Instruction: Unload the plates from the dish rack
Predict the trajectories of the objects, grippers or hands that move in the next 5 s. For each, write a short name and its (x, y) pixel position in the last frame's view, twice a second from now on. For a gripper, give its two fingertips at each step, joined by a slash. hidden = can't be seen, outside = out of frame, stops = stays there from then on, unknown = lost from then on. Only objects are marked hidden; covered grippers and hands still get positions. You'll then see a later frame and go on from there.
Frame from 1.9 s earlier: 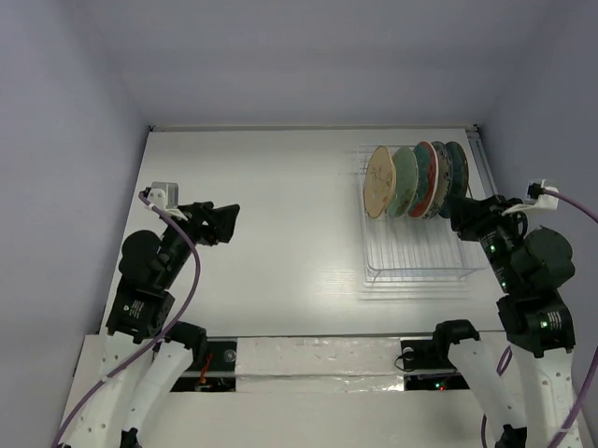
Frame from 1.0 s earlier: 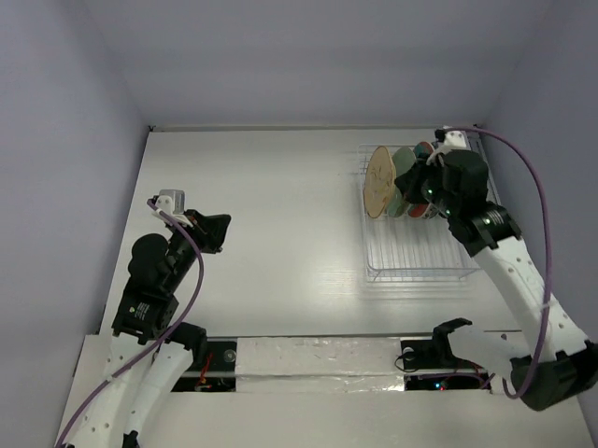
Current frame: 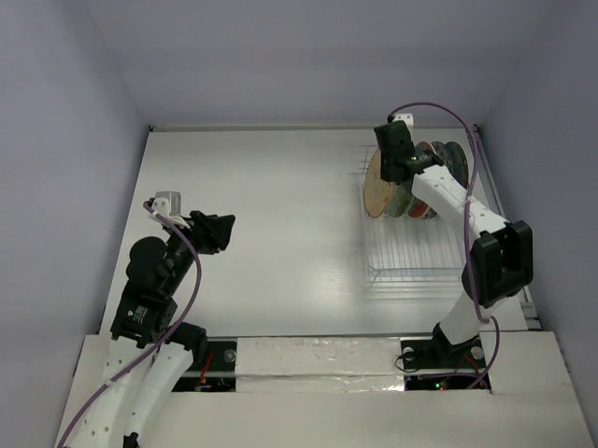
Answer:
beige bird-pattern plate: (379, 182) (384, 164) (354, 148) (286, 191) (284, 201) (291, 209) stops
light green flower plate: (402, 182) (400, 182) (400, 182) (400, 182) (400, 182) (400, 182) (400, 182) (400, 182) (400, 182) (403, 178) (367, 159)
left gripper: (217, 216)/(235, 217) (216, 216)/(234, 217) (215, 216)/(233, 217) (215, 216)/(233, 217) (215, 216)/(233, 217) (210, 216)/(227, 216) (208, 216)/(225, 216) (209, 216)/(216, 217) stops
right gripper: (381, 175)/(388, 178) (381, 161)/(387, 164) (368, 154)/(373, 157) (303, 182)/(307, 187) (304, 195)/(308, 200) (312, 209)/(318, 214) (333, 193)/(339, 197) (393, 176)/(403, 182) (406, 176)/(414, 181) (408, 175)/(415, 178) (382, 158)/(387, 164)

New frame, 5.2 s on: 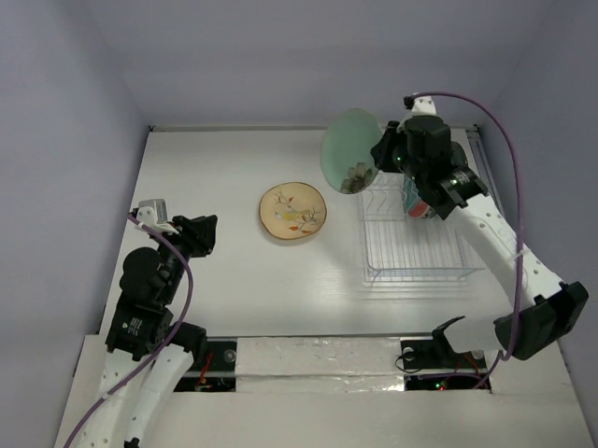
light green flower plate: (352, 151) (310, 179) (295, 200) (296, 208) stops
white plate with blue floral rim: (436, 180) (436, 180) (436, 180) (436, 180) (436, 180) (436, 180) (436, 180) (436, 180) (437, 179) (451, 159) (447, 130)
right gripper: (371, 151)/(376, 159) (329, 178)/(335, 183) (314, 199)/(321, 204) (306, 203)/(323, 213) (309, 211)/(326, 216) (372, 168)/(377, 182) (445, 166)/(455, 175) (436, 173)/(446, 179) (442, 177)/(448, 181) (457, 162)/(462, 166) (452, 150)/(457, 156)

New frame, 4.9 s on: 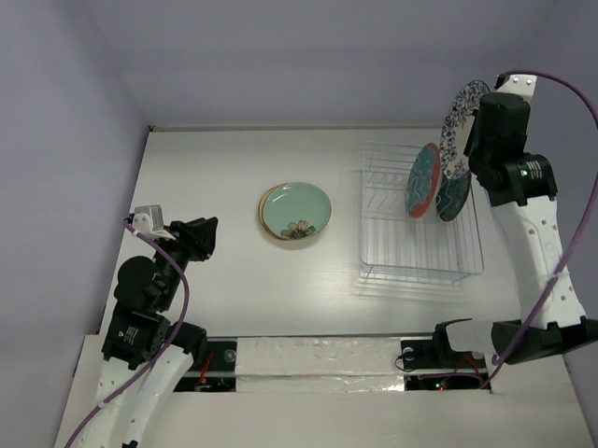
white plate with blue floral rim: (464, 130) (374, 133) (298, 191) (296, 201) (295, 208) stops
dark teal plate: (454, 183) (454, 183) (454, 183) (454, 183) (454, 183) (454, 183) (454, 183) (454, 183) (454, 183) (457, 183) (470, 157)
left gripper: (213, 218)/(218, 219) (212, 218)/(217, 219) (212, 218)/(217, 219) (212, 218)/(217, 219) (211, 218)/(216, 219) (210, 218)/(215, 220) (203, 220)/(207, 221) (199, 223)/(204, 225) (196, 227)/(202, 229) stops
right gripper: (465, 151)/(470, 157) (396, 146)/(402, 154) (320, 196)/(325, 201) (316, 205)/(322, 210) (308, 215)/(327, 223) (332, 212)/(337, 219) (431, 175)/(440, 183) (451, 173)/(462, 180) (454, 177)/(464, 181) (456, 176)/(462, 179) (453, 155)/(460, 158)

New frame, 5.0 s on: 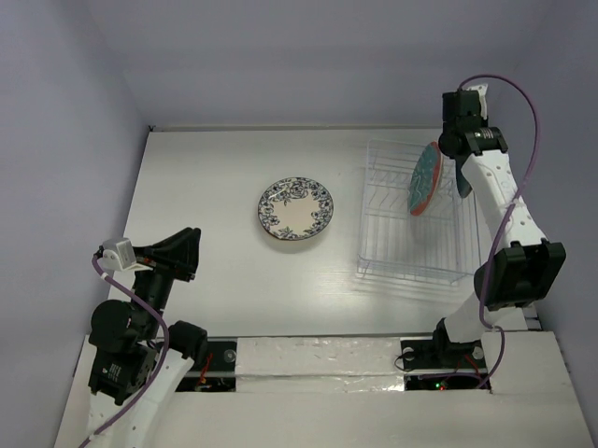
dark teal plate: (470, 157) (461, 107) (333, 173) (285, 199) (289, 203) (292, 206) stops
red plate with teal flower: (425, 178) (425, 178) (425, 178) (425, 178) (425, 178) (425, 178) (425, 178) (425, 178) (425, 178) (431, 173) (442, 153)
left gripper: (194, 228)/(200, 230) (195, 228)/(201, 230) (201, 224)/(206, 226) stops
right gripper: (453, 155)/(460, 158) (463, 142)/(469, 148) (350, 184)/(356, 189) (306, 204)/(313, 209) (308, 209)/(316, 214) (306, 211)/(320, 217) (325, 212)/(332, 219) (390, 189)/(401, 193) (418, 178)/(427, 181) (424, 171)/(431, 173) (447, 169)/(452, 173)

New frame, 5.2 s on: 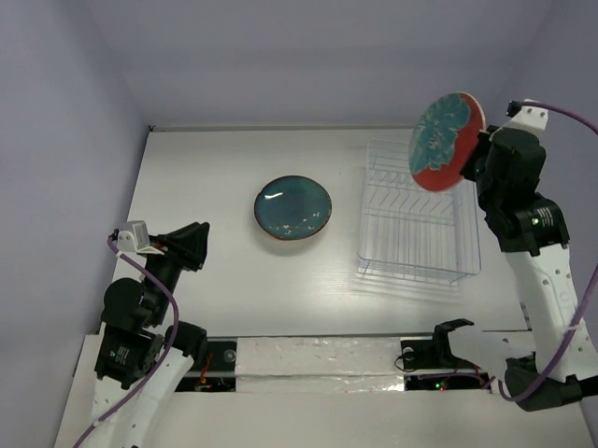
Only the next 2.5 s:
red plate with teal flower: (448, 142) (317, 182) (290, 196) (292, 203) stops
left gripper: (205, 222)/(209, 224) (204, 221)/(209, 222) (204, 220)/(208, 222) (203, 220)/(208, 222) (197, 220)/(208, 221) (189, 221)/(214, 220)
right gripper: (460, 172)/(465, 176) (345, 181)/(351, 186) (316, 195)/(322, 200) (314, 201)/(325, 208) (315, 204)/(335, 213) (356, 188)/(374, 212)

